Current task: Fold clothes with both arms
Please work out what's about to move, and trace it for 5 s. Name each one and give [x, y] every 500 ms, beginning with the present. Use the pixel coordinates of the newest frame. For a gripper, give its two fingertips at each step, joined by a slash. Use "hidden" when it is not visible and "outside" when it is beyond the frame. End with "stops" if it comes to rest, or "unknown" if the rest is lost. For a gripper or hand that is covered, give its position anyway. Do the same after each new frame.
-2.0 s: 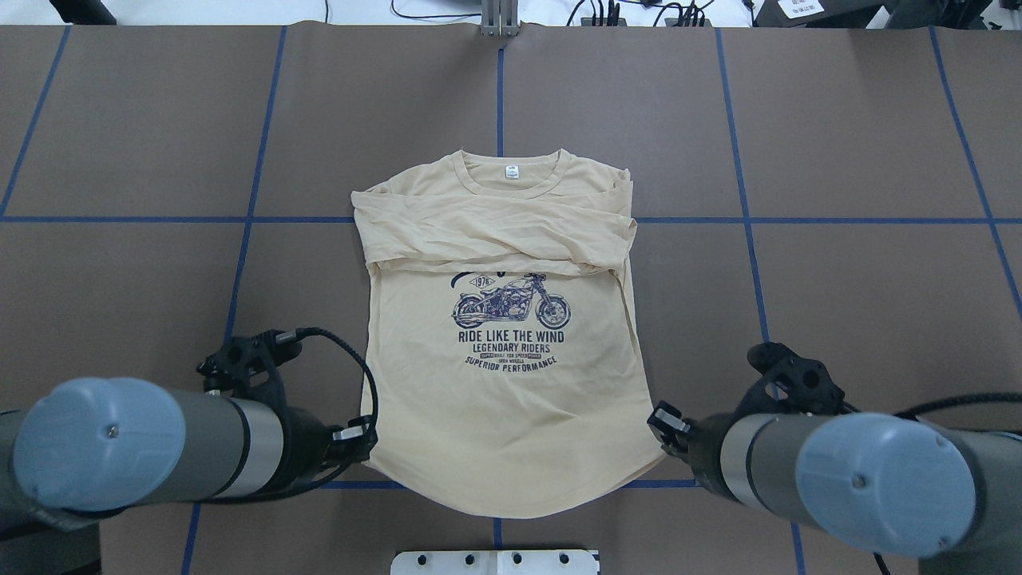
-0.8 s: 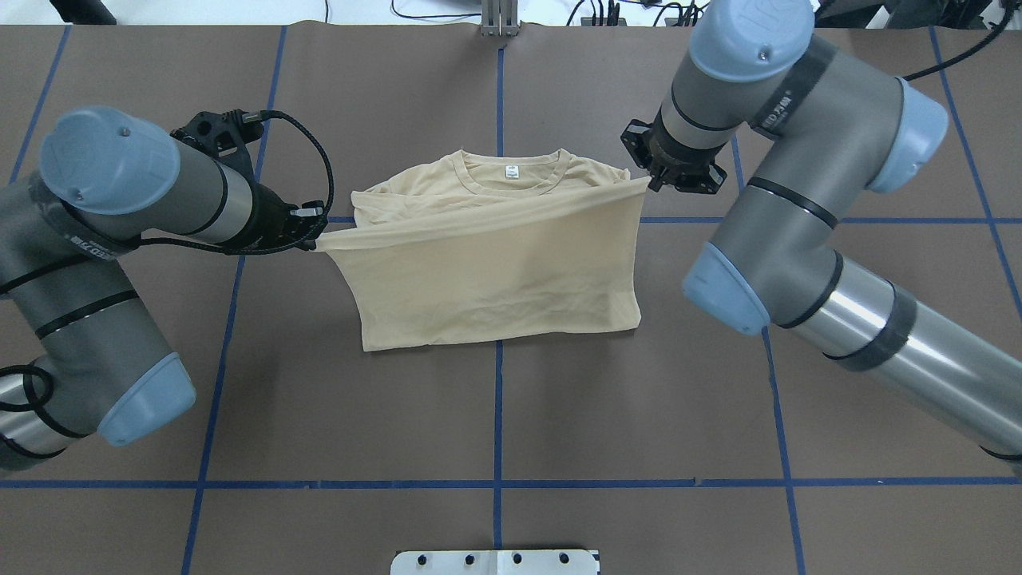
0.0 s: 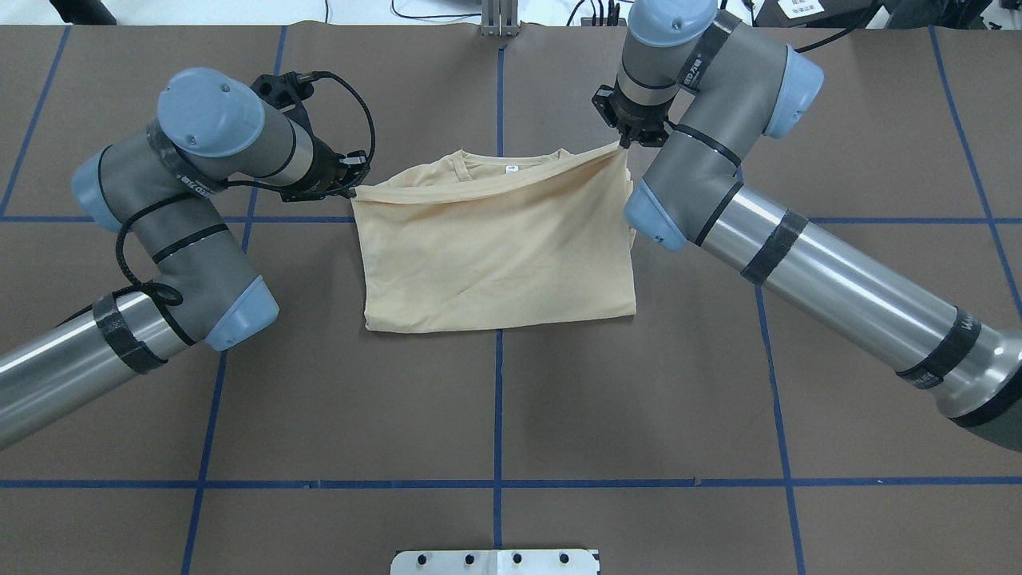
robot's left gripper: [350, 192]/[351, 192] [359, 187]/[360, 187] [353, 176]/[354, 176] [346, 168]/[353, 165] [333, 149]/[348, 142] [336, 145]/[352, 137] [330, 150]/[346, 143] stops
robot's right gripper: [626, 144]/[627, 144] [622, 141]/[622, 141] [615, 141]/[616, 142] [607, 138]/[623, 147] [602, 123]/[635, 144] [629, 180]/[662, 211] [618, 265]/[647, 299] [610, 288]/[638, 321] [611, 279]/[638, 311] stops

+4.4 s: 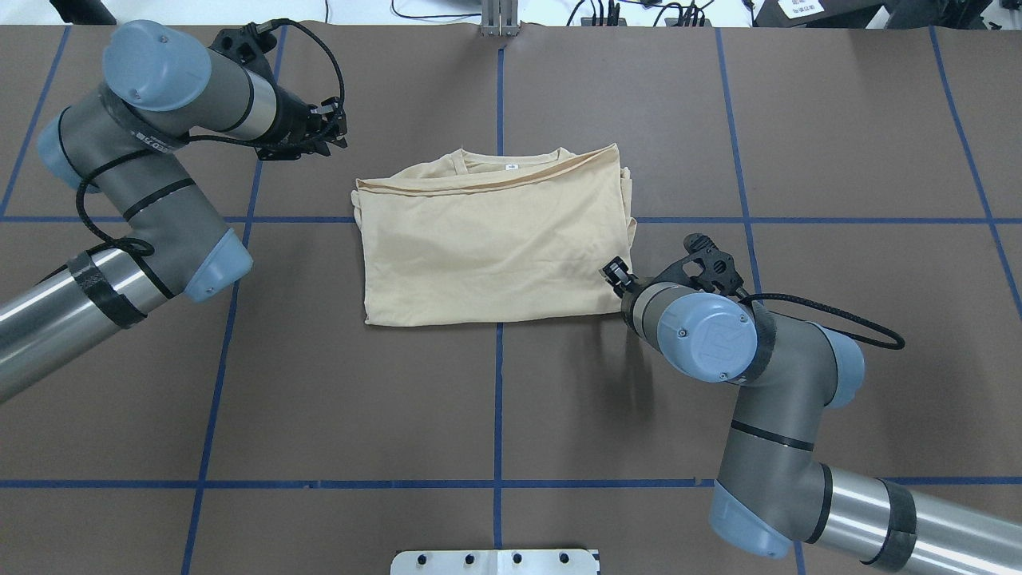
cream long-sleeve shirt: [497, 241] [497, 241] [497, 241] [497, 241] [529, 309] [559, 372] stops
robot's left gripper: [329, 150]/[344, 142] [330, 150]/[345, 142] [330, 151]/[345, 144] [331, 151]/[346, 143] [338, 146]/[354, 138] [352, 164]/[368, 154] [375, 250]/[396, 236] [383, 333]/[408, 317] [391, 369]/[419, 351] [392, 378]/[420, 361] [393, 376]/[416, 361]
robot's right gripper: [613, 278]/[639, 310] [616, 282]/[641, 310] [624, 292]/[630, 299] [628, 296]/[629, 297] [634, 416]/[636, 417] [636, 520]/[667, 541] [610, 432]/[673, 485] [606, 339]/[665, 390] [605, 263]/[658, 310] [615, 250]/[667, 294] [617, 249]/[670, 292]

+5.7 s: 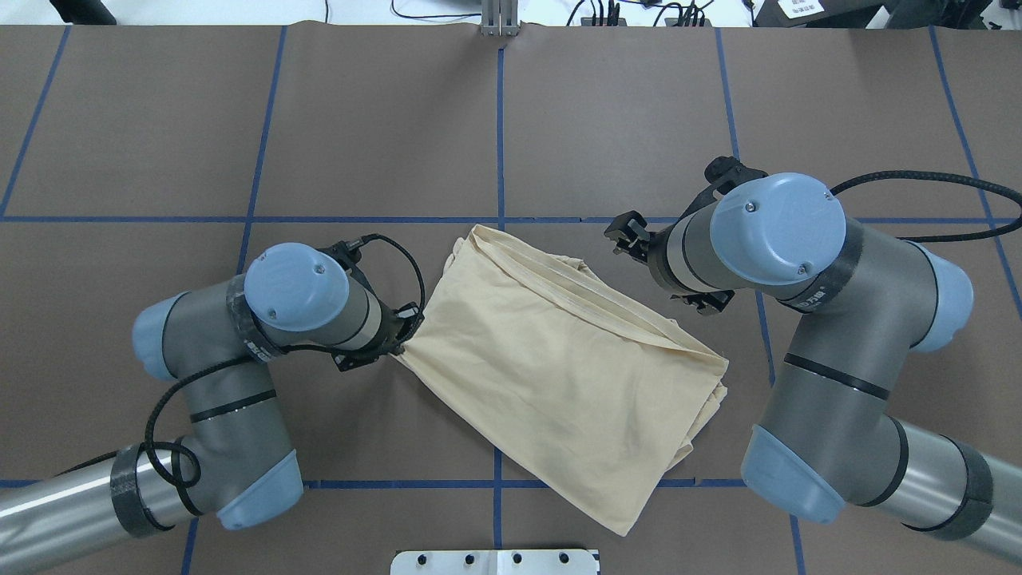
cream long-sleeve shirt: [557, 371] [511, 338] [489, 306] [478, 294] stops
robot's left gripper: [399, 348]/[399, 348] [381, 244]/[381, 244] [393, 180]/[394, 180] [395, 153]/[402, 149] [372, 166]/[391, 155] [368, 168]/[389, 157] [368, 170]/[388, 158] [369, 172]/[389, 160] [369, 171]/[390, 160] [375, 192]/[395, 180] [408, 294]/[428, 278]
robot's right gripper: [621, 250]/[673, 293] [619, 250]/[671, 294] [606, 264]/[658, 308] [555, 337]/[599, 387] [548, 379]/[574, 437] [536, 376]/[554, 434] [534, 377]/[552, 434] [534, 381]/[550, 432] [540, 403]/[542, 408] [541, 406]/[542, 409] [549, 411]/[550, 414]

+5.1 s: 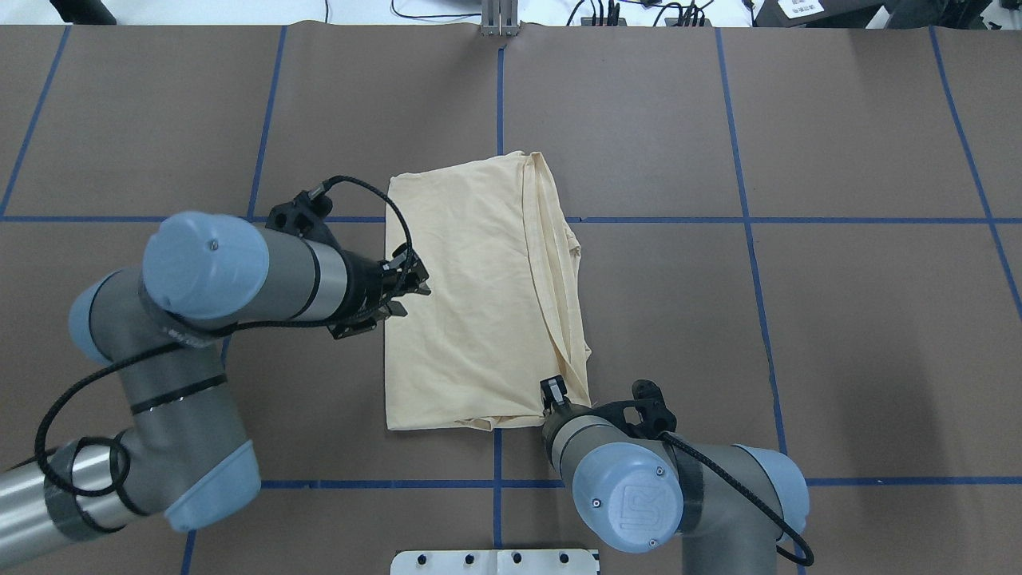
cream long-sleeve shirt: [482, 299] [484, 302] [484, 302] [484, 303] [484, 304] [486, 309] [492, 360] [488, 331] [476, 311] [476, 299] [477, 297]
robot's left gripper: [405, 305]/[425, 288] [388, 393]/[408, 368] [392, 433]/[412, 410] [391, 436]/[411, 413] [392, 435]/[409, 415] [407, 432]/[408, 432] [396, 450]/[396, 449] [379, 321]/[380, 321] [379, 250]/[380, 249] [367, 222]/[371, 217] [311, 178]/[343, 139]
robot's right gripper: [551, 412]/[551, 415] [554, 418]/[555, 421] [554, 420]/[555, 423] [554, 422]/[554, 424] [554, 422]/[555, 424] [555, 422]/[556, 424] [585, 452]/[586, 455] [567, 332]/[568, 336] [509, 226]/[509, 229] [504, 196]/[508, 207] [573, 80]/[601, 129]

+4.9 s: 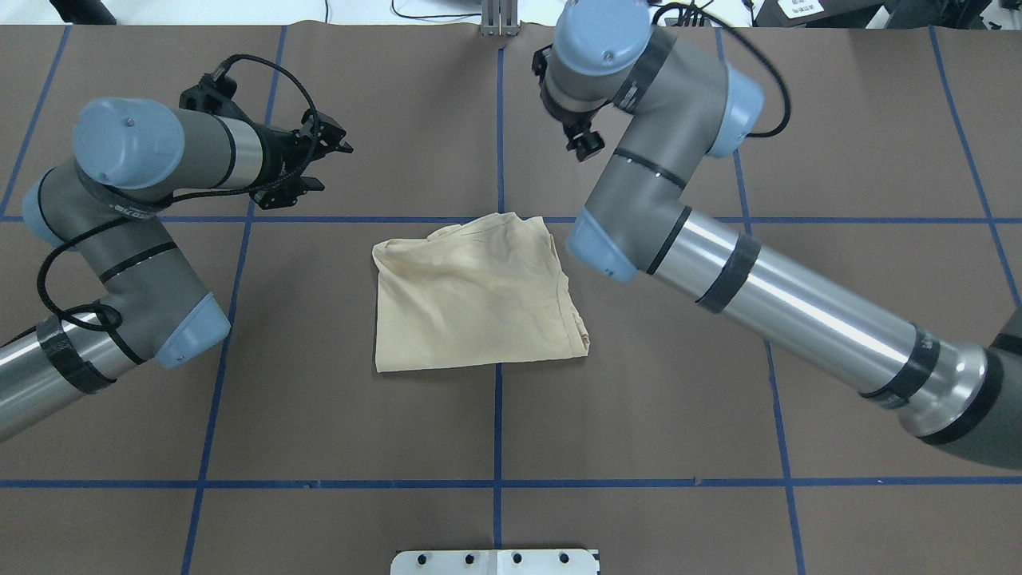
robot's left gripper: [322, 181]/[347, 149] [215, 171]/[265, 149] [32, 153]/[87, 165] outside outside outside outside outside outside stops
robot's right gripper: [554, 97]/[578, 143] [699, 74]/[751, 101] [886, 102]/[949, 102] outside outside outside outside outside outside outside outside

